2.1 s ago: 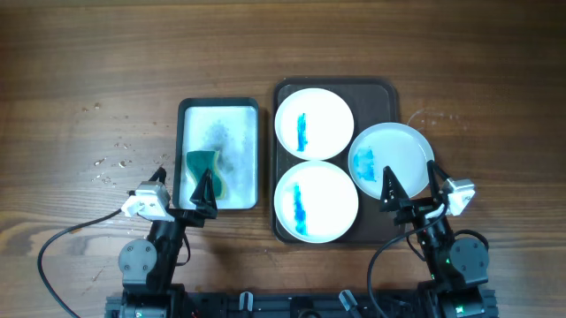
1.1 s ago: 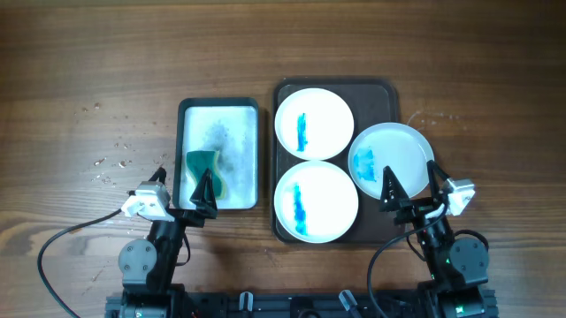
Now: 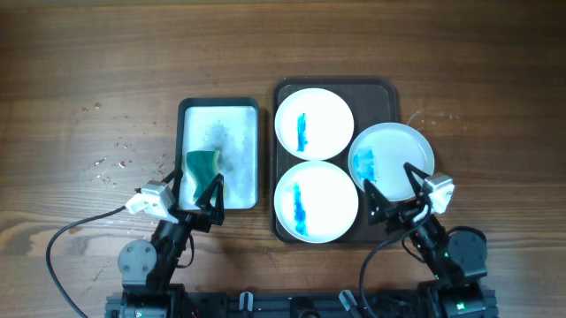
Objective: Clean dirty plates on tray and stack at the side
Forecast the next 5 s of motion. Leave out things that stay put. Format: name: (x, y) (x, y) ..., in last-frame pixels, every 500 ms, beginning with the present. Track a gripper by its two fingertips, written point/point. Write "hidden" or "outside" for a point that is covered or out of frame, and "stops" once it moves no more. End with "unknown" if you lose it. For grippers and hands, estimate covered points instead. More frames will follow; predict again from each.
green and yellow sponge: (205, 175) (205, 175) (206, 176) (207, 178) (209, 178) (212, 179) (217, 181) (217, 181) (215, 157) (266, 164) (297, 171)
white plate: (316, 201) (316, 201) (316, 201) (316, 201) (316, 201) (316, 201) (316, 201) (316, 201) (316, 201) (314, 192) (313, 186)
white plate: (314, 124) (314, 124) (314, 124) (314, 124) (314, 124) (314, 124) (314, 124) (314, 124) (314, 124) (316, 116) (317, 111)
robot's left gripper: (181, 169)/(219, 176) (176, 168)/(216, 166) (185, 167)/(223, 151) (210, 185)/(214, 184) (198, 176)/(222, 167) (203, 162)/(204, 162) (203, 177)/(221, 172) (215, 184)/(215, 184) (214, 155)/(214, 155) (258, 163)/(258, 163) (309, 179)/(309, 179)
robot's right gripper: (365, 182)/(404, 165) (371, 173)/(413, 156) (362, 159)/(402, 153) (362, 167)/(393, 167) (362, 166)/(392, 166) (365, 167)/(390, 168) (381, 170)/(400, 173) (369, 184)/(388, 189) (346, 198)/(359, 201) (350, 195)/(350, 195) (350, 195)/(351, 196)

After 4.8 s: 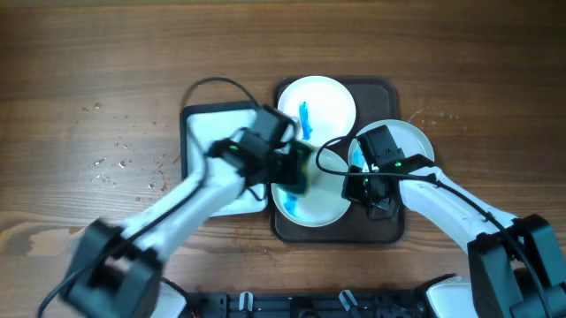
green and yellow sponge: (296, 169) (298, 174) (294, 175) (294, 175) (294, 176) (308, 174) (331, 179) (312, 179) (313, 174) (322, 185) (306, 184)
robot's left gripper: (300, 171)/(300, 171) (293, 177)/(293, 177) (296, 177)/(296, 177) (329, 192)/(329, 192) (289, 190)/(289, 190) (308, 171)/(308, 171) (347, 190)/(348, 190) (306, 185)/(306, 185) (309, 170)/(309, 170) (340, 193)/(340, 193) (291, 180)/(292, 180)

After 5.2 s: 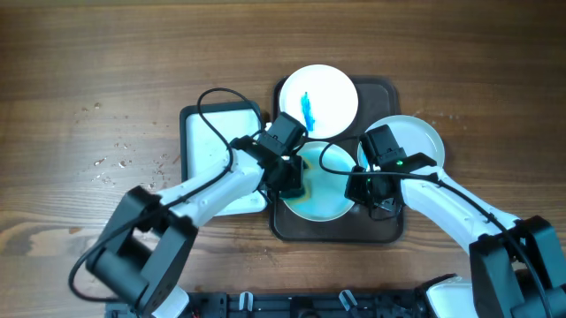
green and yellow sponge: (295, 179) (240, 163) (220, 184) stops
white plate: (318, 181) (318, 181) (315, 193) (302, 155) (268, 143) (235, 131) (237, 123) (239, 121) (237, 123) (233, 126) (232, 126)
robot's left gripper: (292, 180)/(292, 180) (240, 163)/(240, 163) (201, 186)/(227, 177) (163, 163)/(201, 142) (146, 184)/(184, 159) stops
robot's right gripper: (355, 196)/(355, 196) (355, 196)/(355, 196) (354, 200)/(354, 200) (344, 150)/(344, 150) (286, 133)/(286, 133) (276, 124)/(276, 124) (266, 117)/(266, 117) (267, 115)/(268, 115) (268, 115)/(268, 115) (258, 119)/(258, 119) (260, 119)/(260, 118)

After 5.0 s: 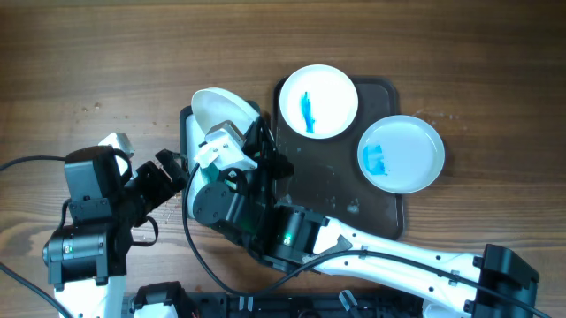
white plate: (232, 126) (231, 125) (258, 116) (295, 105) (332, 93) (461, 112) (484, 136) (450, 148) (441, 150) stops
pale blue plate: (401, 154) (401, 154) (401, 154) (401, 154) (401, 154) (401, 154) (400, 154) (370, 165) (359, 169) (359, 169) (347, 181)
robot's right gripper: (260, 119)/(260, 118) (258, 116)/(258, 116) (253, 111)/(254, 111) (272, 114)/(273, 114) (342, 96)/(343, 96) (533, 139)/(533, 139) (518, 171)/(518, 171) (467, 175)/(477, 183) (419, 144)/(435, 151) (387, 181)/(399, 186) (387, 195)/(391, 198)

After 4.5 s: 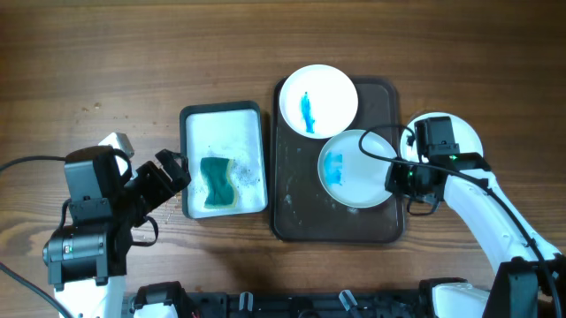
green and yellow sponge: (218, 183) (218, 183) (218, 183) (220, 184) (222, 185) (221, 186) (217, 186) (217, 187) (227, 172) (239, 152) (265, 153)
pale blue plate: (359, 169) (346, 182) (334, 193) (334, 193) (334, 193) (334, 193) (334, 193) (334, 193) (333, 186) (331, 179) (330, 176)
robot's left gripper: (146, 184)/(184, 159) (146, 184)/(184, 159) (146, 184)/(184, 159) (169, 186)/(208, 168) (219, 199)/(223, 198) (199, 174)/(236, 164) (210, 169)/(219, 167) (203, 179)/(218, 175) (213, 177)/(213, 177) (214, 140)/(214, 140) (310, 152)/(310, 152)
robot's right gripper: (387, 184)/(399, 188) (387, 194)/(389, 195) (365, 200)/(375, 206) (370, 180)/(380, 179) (362, 179)/(373, 178) (362, 179)/(373, 179) (367, 173)/(378, 173) (382, 179)/(395, 181) (373, 177)/(386, 180) (367, 182)/(371, 182) (368, 186)/(368, 186)

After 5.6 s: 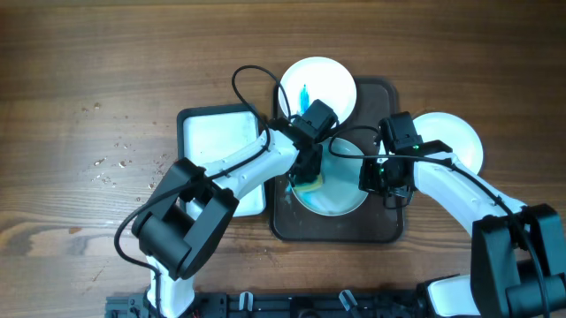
green and yellow sponge: (307, 172) (338, 186) (329, 177) (319, 166) (336, 179) (316, 181) (275, 176) (207, 185) (201, 185) stops
pale blue plate: (330, 176) (332, 176) (334, 171) (336, 165) (334, 171) (330, 175) (331, 178) (334, 185) (277, 138) (233, 136) (232, 132)
robot's left gripper: (300, 165)/(300, 165) (344, 185)/(344, 185) (300, 186)/(301, 186) (312, 158)/(312, 158) (363, 177)/(363, 177) (300, 173)/(300, 172) (268, 139)/(268, 139) (199, 180)/(209, 176) (152, 162)/(189, 137) (149, 171)/(187, 146) (149, 171)/(187, 146)
robot's right gripper: (368, 186)/(368, 187) (368, 187)/(369, 188) (367, 188)/(368, 188) (367, 187)/(368, 187) (371, 186)/(371, 186) (368, 187)/(368, 187) (367, 187)/(367, 187) (374, 186)/(374, 186) (305, 123)/(306, 123) (268, 130)/(268, 130) (255, 120)/(255, 120)

